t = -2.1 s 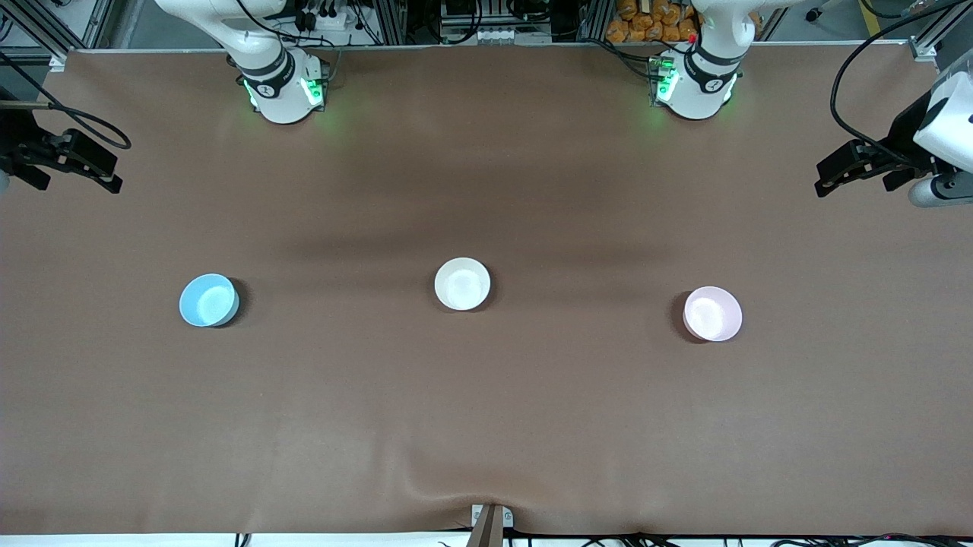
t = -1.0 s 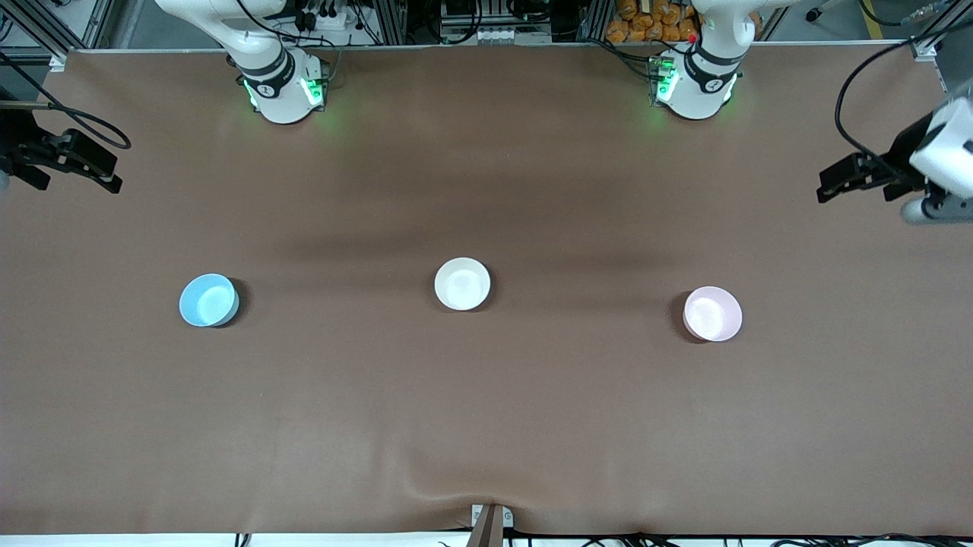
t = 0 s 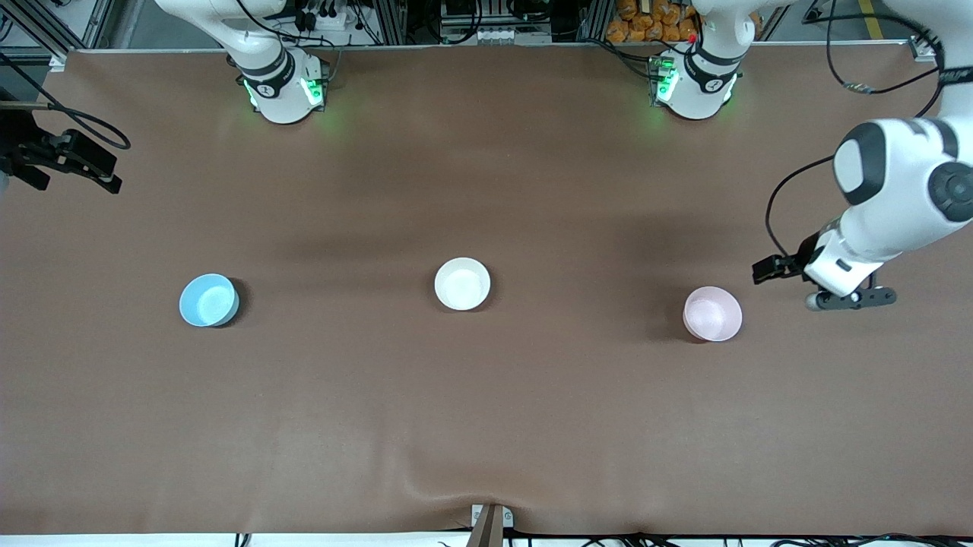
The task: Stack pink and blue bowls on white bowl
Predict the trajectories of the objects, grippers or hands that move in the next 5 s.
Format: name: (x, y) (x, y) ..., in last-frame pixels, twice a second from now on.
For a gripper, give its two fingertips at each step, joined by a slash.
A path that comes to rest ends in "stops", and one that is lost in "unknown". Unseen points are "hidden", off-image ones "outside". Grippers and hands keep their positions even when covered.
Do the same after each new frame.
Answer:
pink bowl: (711, 313) (711, 313) (711, 313) (711, 314) (698, 315) (625, 297) (535, 281) (481, 277) (462, 280) stops
robot's left gripper: (757, 280)/(801, 277) (735, 306)/(775, 302) (723, 318)/(754, 315) (733, 317)/(737, 317) (729, 314)/(730, 314) (653, 293)/(655, 293) (550, 271)/(551, 271) (502, 273)/(503, 272) (487, 275)/(488, 275) (486, 275)/(487, 275) (475, 281)/(499, 277)

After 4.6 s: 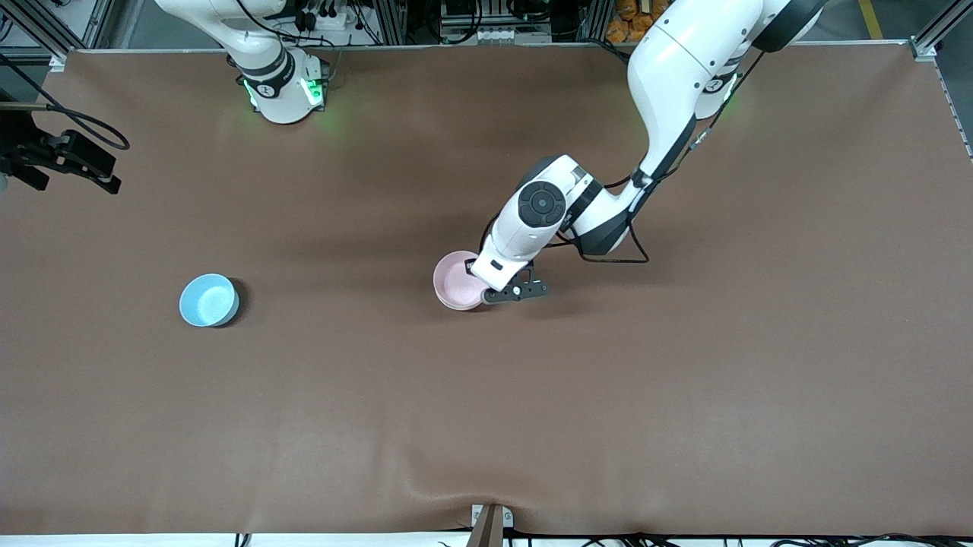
blue bowl: (208, 301) (208, 301) (208, 301) (208, 301) (208, 301) (208, 301) (208, 301) (208, 301) (222, 301) (272, 300) (331, 298)
robot's left gripper: (486, 275)/(487, 275) (477, 282)/(504, 278) (581, 271)/(628, 255) (693, 257)/(747, 240) (744, 239)/(801, 223) (767, 230)/(827, 216) (799, 230)/(860, 218) (802, 229)/(861, 219) (806, 228)/(864, 220) (802, 227)/(860, 220) (804, 216)/(864, 211)
robot's right gripper: (48, 185)/(115, 187) (49, 185)/(115, 188) (61, 199)/(125, 203) (100, 266)/(152, 269) (128, 307)/(172, 305) (147, 308)/(186, 303) (159, 305)/(187, 300) (177, 302)/(188, 300) (188, 301)/(188, 301) (221, 295)/(221, 295) (309, 289)/(309, 289)

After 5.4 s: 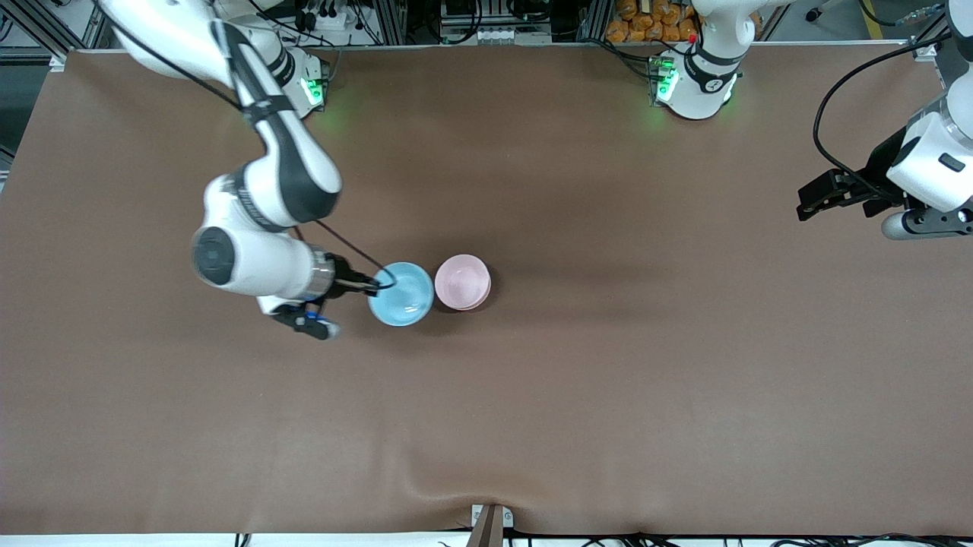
blue bowl: (400, 293) (437, 290) (449, 286) (460, 281) stops
robot's right gripper: (379, 284)/(380, 284) (414, 281)/(415, 281) (428, 269)/(428, 269) (444, 268)/(444, 268) (446, 270)/(447, 270) (434, 271)/(450, 277) (374, 269)/(415, 285) (251, 303)/(297, 317) (64, 285)/(119, 277) (45, 191)/(105, 195) (72, 173)/(130, 178)

